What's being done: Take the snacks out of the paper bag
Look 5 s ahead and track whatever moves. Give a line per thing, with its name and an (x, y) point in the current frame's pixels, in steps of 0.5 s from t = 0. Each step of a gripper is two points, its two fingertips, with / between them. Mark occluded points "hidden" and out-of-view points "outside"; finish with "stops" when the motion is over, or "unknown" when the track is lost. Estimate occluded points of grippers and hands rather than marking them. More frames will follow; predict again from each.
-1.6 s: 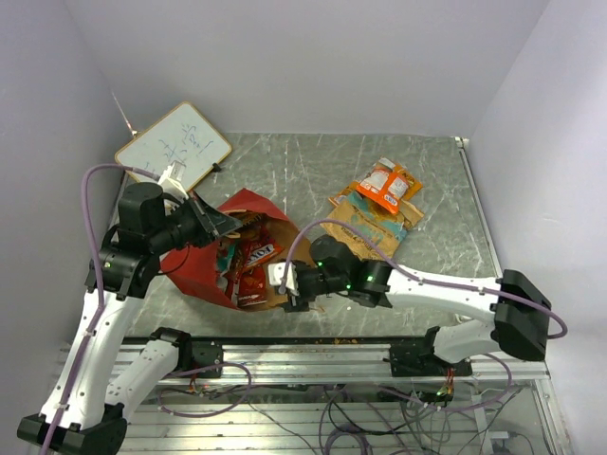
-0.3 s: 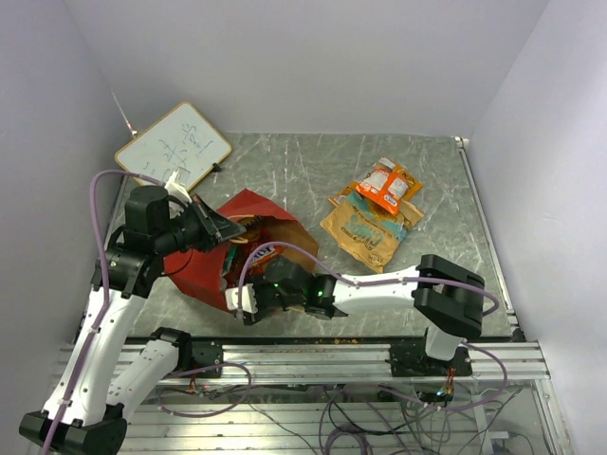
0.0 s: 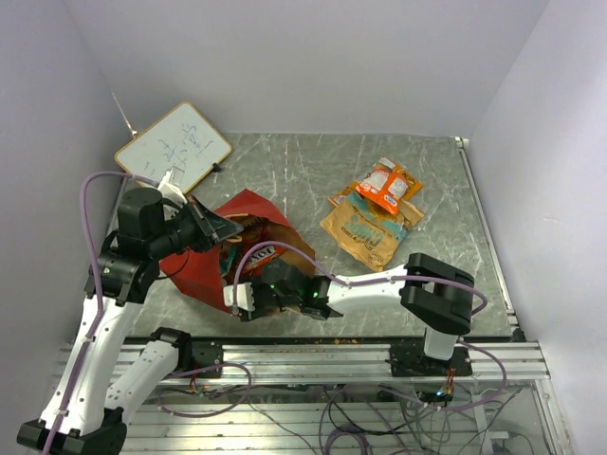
red Doritos bag: (243, 282) (237, 278) (232, 274) (250, 261) (276, 241) (349, 189) (372, 174) (370, 186) (362, 208) (357, 221) (354, 233)
robot's left gripper: (241, 226)/(241, 226) (238, 227)/(238, 227) (231, 220)/(231, 220) (230, 215)/(230, 215) (224, 212)/(224, 212) (220, 215)/(220, 215) (219, 212)/(219, 212) (219, 211)/(219, 211) (221, 214)/(221, 214) stops
robot's right gripper: (237, 306)/(236, 289) (238, 287)/(238, 286) (248, 266)/(248, 265) (258, 240)/(259, 238) (293, 215)/(294, 213) (379, 162)/(380, 161) (404, 149)/(405, 148) (388, 184)/(389, 183) (371, 218)/(372, 218) (356, 258)/(369, 252) (347, 252)/(366, 239)

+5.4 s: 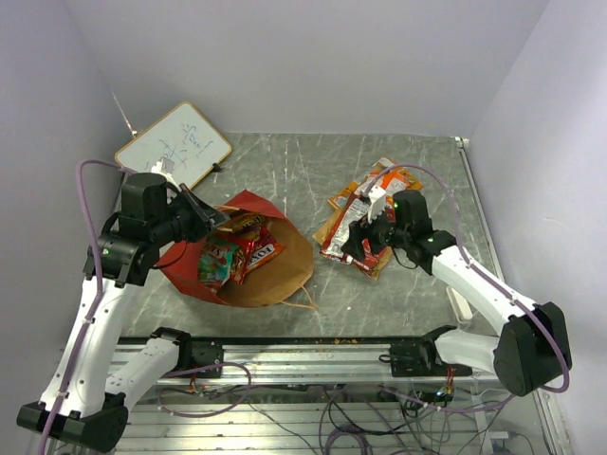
red paper bag: (236, 251) (236, 252) (235, 252) (235, 253) (234, 252) (233, 256) (233, 260) (228, 254) (226, 254) (229, 262) (229, 262)
orange Fox's candy bag: (260, 251) (259, 252) (258, 254) (256, 255) (254, 254) (259, 258) (264, 263) (298, 228) (341, 199) (368, 203) (363, 218)
robot's left gripper: (228, 217)/(228, 217) (238, 222)/(238, 222) (240, 226)/(240, 226) (240, 227)/(240, 227) (235, 231)/(235, 231) (228, 225)/(228, 225) (229, 218)/(229, 218) (228, 216)/(228, 216) (228, 210)/(228, 210) (225, 203)/(225, 203) (225, 204)/(225, 204)
robot's right gripper: (342, 248)/(358, 234) (287, 289)/(288, 259) (270, 286)/(262, 261) (260, 271)/(254, 252) (257, 260)/(256, 259) (263, 265)/(262, 264) (277, 265)/(277, 264) (312, 225)/(312, 223) (357, 182)/(358, 181) (376, 190)/(377, 189) (363, 212)/(364, 211)

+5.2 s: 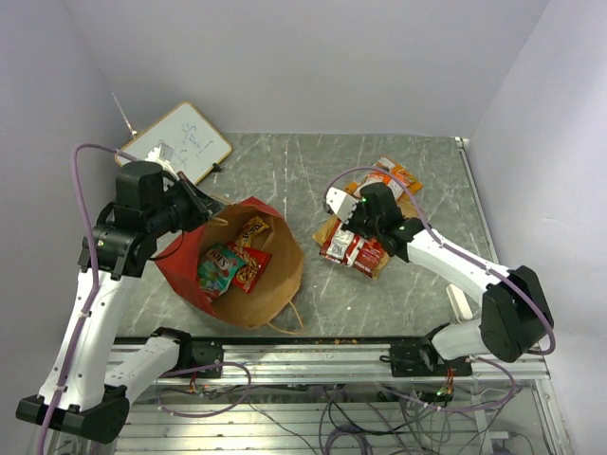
teal Fox's candy bag: (219, 269) (219, 269) (219, 269) (218, 270) (217, 270) (227, 272) (240, 275) (254, 277) (289, 261) (334, 215) (360, 191)
robot's left gripper: (224, 205)/(224, 205) (224, 206)/(224, 206) (225, 210)/(225, 210) (224, 211)/(224, 211) (224, 215)/(224, 215) (226, 222)/(226, 222) (227, 220)/(227, 220) (227, 217)/(227, 217) stops
robot's right gripper: (355, 220)/(355, 219) (339, 244)/(346, 232) (317, 249)/(321, 228) (258, 303)/(253, 280) (243, 285)/(234, 265) (232, 279)/(223, 263) (229, 269)/(228, 268) (255, 265)/(255, 264) (291, 250)/(291, 248) (345, 195)/(346, 194) (375, 174)/(376, 174)

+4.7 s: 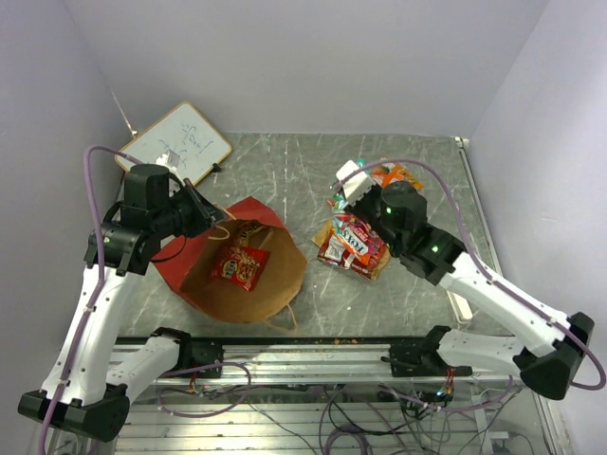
teal Fox's candy bag: (351, 197) (365, 187) (369, 191) (373, 204) (376, 208) stops
robot's right gripper: (356, 184)/(357, 183) (379, 167)/(380, 166) (390, 183)/(391, 183) (393, 216)/(394, 215) (385, 227)/(395, 223) (357, 215)/(371, 203) (286, 270)/(289, 245) (244, 305)/(243, 280) (233, 294)/(234, 271) (235, 286)/(235, 276) (236, 279)/(236, 277)

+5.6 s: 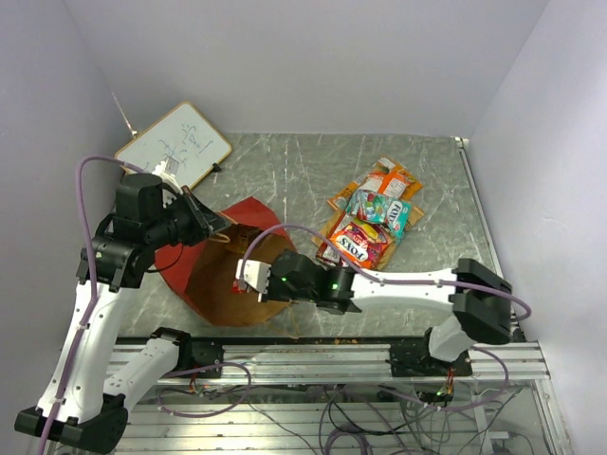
small red snack packet: (248, 280) (260, 263) (282, 234) (324, 202) (352, 182) (372, 183) (383, 188) (390, 194) (394, 200) stops
robot's left gripper: (229, 222)/(229, 222) (230, 220)/(230, 220) (229, 222)/(229, 222) (231, 223)/(231, 223) (234, 210)/(234, 210) (237, 209)/(237, 209) (238, 205)/(238, 205) (243, 210)/(243, 210) stops
robot's right gripper: (261, 282)/(261, 281) (271, 270)/(272, 269) (300, 241)/(300, 239) (355, 187)/(356, 186) (365, 180)/(366, 178) (385, 175)/(386, 174) (385, 193)/(386, 192) (379, 209)/(389, 203) (333, 220)/(340, 208) (272, 283)/(272, 260) (250, 274)/(244, 254)

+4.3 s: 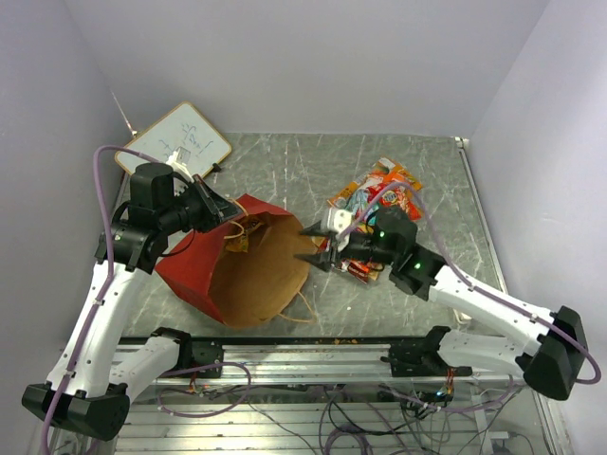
robot's left gripper: (242, 209)/(242, 209) (242, 210)/(242, 210) (241, 214)/(241, 214) (246, 220)/(246, 220) (246, 225)/(246, 225) (243, 228)/(243, 228) (241, 229)/(241, 229) (244, 230)/(244, 230) (241, 231)/(241, 231) (239, 228)/(239, 228) (237, 218)/(237, 218)
robot's right gripper: (293, 254)/(297, 233) (254, 285)/(250, 263) (254, 268)/(247, 250) (248, 255)/(240, 238) (247, 239)/(241, 226) (242, 222)/(242, 221) (253, 237)/(247, 221) (241, 240)/(235, 213) (242, 228)/(241, 221) (241, 232)/(240, 231) (241, 248)/(241, 247)

